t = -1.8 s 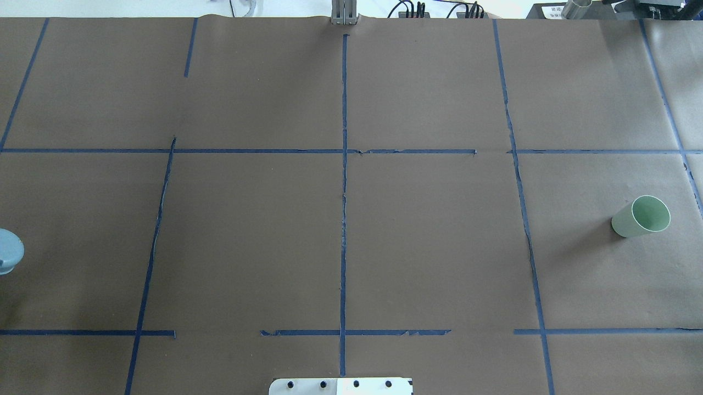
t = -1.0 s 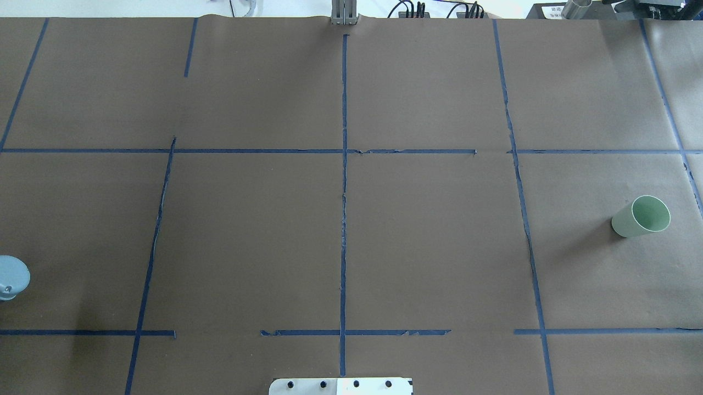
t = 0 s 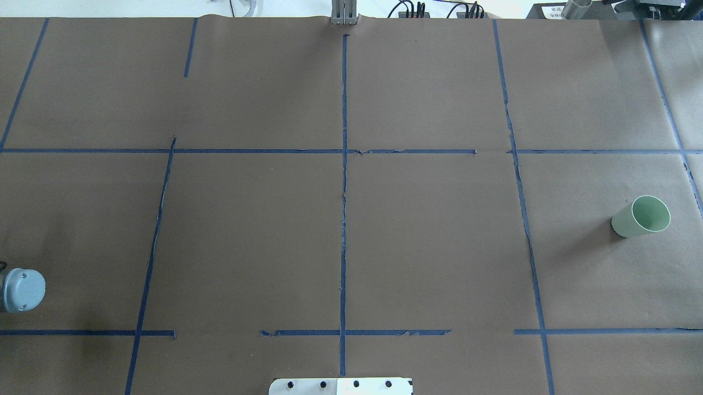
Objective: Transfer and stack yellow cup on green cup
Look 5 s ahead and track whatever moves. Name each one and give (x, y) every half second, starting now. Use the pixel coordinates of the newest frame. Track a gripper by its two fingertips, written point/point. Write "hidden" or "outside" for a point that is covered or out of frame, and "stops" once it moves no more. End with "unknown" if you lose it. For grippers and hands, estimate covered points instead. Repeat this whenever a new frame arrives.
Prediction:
yellow cup: hidden hidden (45, 114) (145, 87) (244, 110) (302, 166) (327, 195) (340, 210) (343, 219) (345, 227) (348, 229)
robot's left gripper: outside outside (40, 126)/(73, 116) (140, 94)/(172, 97) (238, 111)/(264, 126) (298, 160)/(317, 185) (324, 189)/(341, 216) (335, 199)/(354, 226) (338, 210)/(360, 235) (341, 214)/(363, 240) (343, 215)/(365, 241)
robot's right gripper: (702, 193)/outside (697, 193)/outside (688, 184)/outside (640, 148)/(674, 138) (533, 123)/(569, 119) (457, 126)/(496, 125) (412, 140)/(453, 143) (380, 179)/(423, 180) (364, 206)/(407, 205) (358, 221)/(401, 219) (355, 224)/(395, 221)

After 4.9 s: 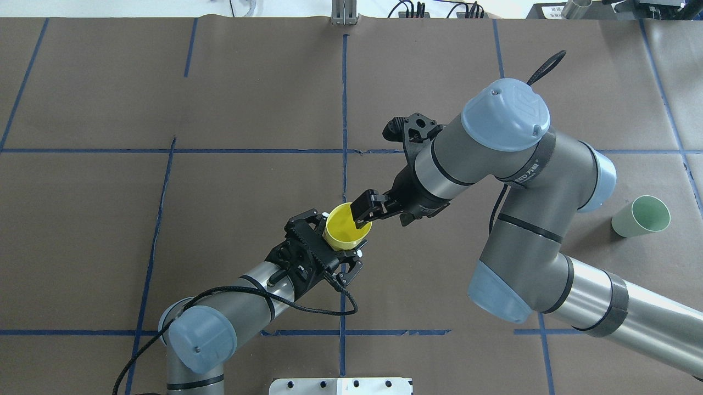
yellow cup: (347, 228) (350, 230) (352, 229) (354, 228) (359, 224) (371, 216) (418, 194) (518, 167) (611, 164) (672, 176) (678, 186)
robot's left gripper: (342, 215)/(365, 241) (345, 216)/(367, 242) (348, 216)/(371, 242) (345, 212)/(376, 247) (347, 210)/(379, 246) (347, 209)/(380, 245) (348, 208)/(381, 245) (349, 208)/(382, 245) (353, 204)/(388, 238) (335, 187)/(373, 213) (314, 177)/(351, 198)
robot's right gripper: (356, 224)/(397, 222) (348, 222)/(383, 220) (346, 224)/(369, 222) (351, 224)/(363, 223) (359, 223)/(366, 223) (377, 218)/(380, 218) (420, 200)/(423, 200) (524, 171)/(527, 172) (640, 169)/(643, 169) (684, 184)/(686, 185) (691, 193)/(693, 193)

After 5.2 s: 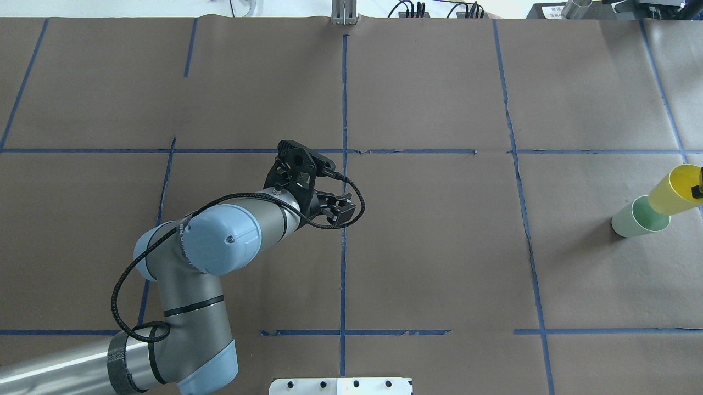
yellow cup: (678, 190) (671, 203) (671, 203) (657, 209) (649, 213) stops
robot's left gripper: (311, 176)/(349, 197) (309, 176)/(347, 197) (308, 177)/(347, 197) (308, 177)/(346, 196) (288, 169)/(327, 187) (211, 153)/(251, 167) (107, 141)/(148, 159) outside/(34, 160) outside outside outside
robot's right gripper: (688, 198)/(690, 198) (681, 210)/(684, 210) (682, 210)/(684, 210) (675, 208)/(693, 210) (669, 204)/outside (684, 187)/outside (701, 174)/outside outside outside outside outside

